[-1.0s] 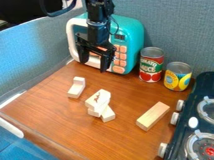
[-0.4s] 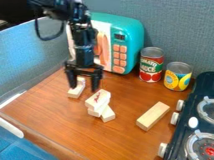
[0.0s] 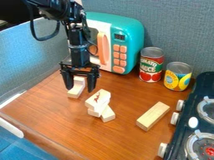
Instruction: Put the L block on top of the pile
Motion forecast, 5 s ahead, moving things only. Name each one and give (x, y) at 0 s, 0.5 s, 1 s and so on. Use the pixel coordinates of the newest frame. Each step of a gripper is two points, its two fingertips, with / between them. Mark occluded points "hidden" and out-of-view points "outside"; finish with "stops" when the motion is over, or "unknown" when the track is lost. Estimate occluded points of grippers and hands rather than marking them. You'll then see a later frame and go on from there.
L-shaped wooden block: (77, 88) (77, 88) (77, 88) (77, 88) (76, 83) (74, 69) (81, 62) (97, 74) (91, 83) (92, 87) (94, 90)
black robot gripper: (69, 89)/(90, 92) (67, 83)/(87, 86) (66, 83)/(86, 87) (69, 90)/(85, 93) (69, 87)/(82, 89) (66, 73)/(80, 76) (73, 64)/(88, 70) (89, 74)/(102, 82) (83, 85)/(96, 92) (84, 89)/(97, 96) (86, 91)/(99, 99)

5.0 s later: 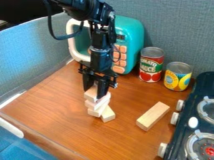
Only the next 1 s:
black robot gripper: (86, 91)/(99, 99) (84, 91)/(102, 99) (83, 88)/(104, 97)

